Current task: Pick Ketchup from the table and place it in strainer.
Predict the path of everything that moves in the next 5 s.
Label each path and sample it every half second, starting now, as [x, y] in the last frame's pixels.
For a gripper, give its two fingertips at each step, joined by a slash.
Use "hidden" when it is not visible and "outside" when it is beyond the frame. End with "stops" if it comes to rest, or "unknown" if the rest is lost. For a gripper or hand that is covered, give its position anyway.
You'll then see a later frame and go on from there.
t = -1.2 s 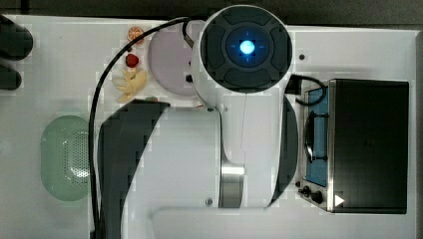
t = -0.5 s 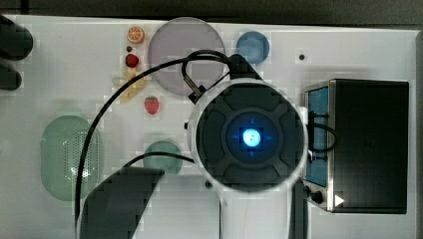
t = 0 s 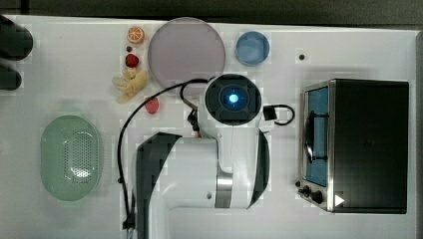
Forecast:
red ketchup bottle: [206, 129] [206, 129] [206, 129] [207, 127] [208, 126] [210, 124] [203, 106] [167, 111] [123, 127] [79, 144] [77, 151]
gripper: [234, 146]/[203, 126] [232, 151]/[200, 149] [227, 140]/[197, 143] [223, 147]/[197, 152] [219, 146]/[199, 150] [221, 141]/[202, 145] [221, 137]/[198, 142] [158, 127]/[129, 131] [91, 162]/[65, 165] [70, 171]/[47, 171] [88, 173]/[59, 169]

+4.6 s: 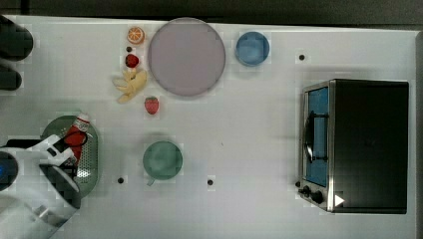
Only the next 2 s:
red ketchup bottle: [74, 146] [77, 152] [81, 157] hidden [81, 157]
gripper: [70, 170]/[47, 170] [90, 173]/[61, 169] [87, 154]/[53, 141] [122, 156]/[84, 129] [239, 146]/[211, 108]

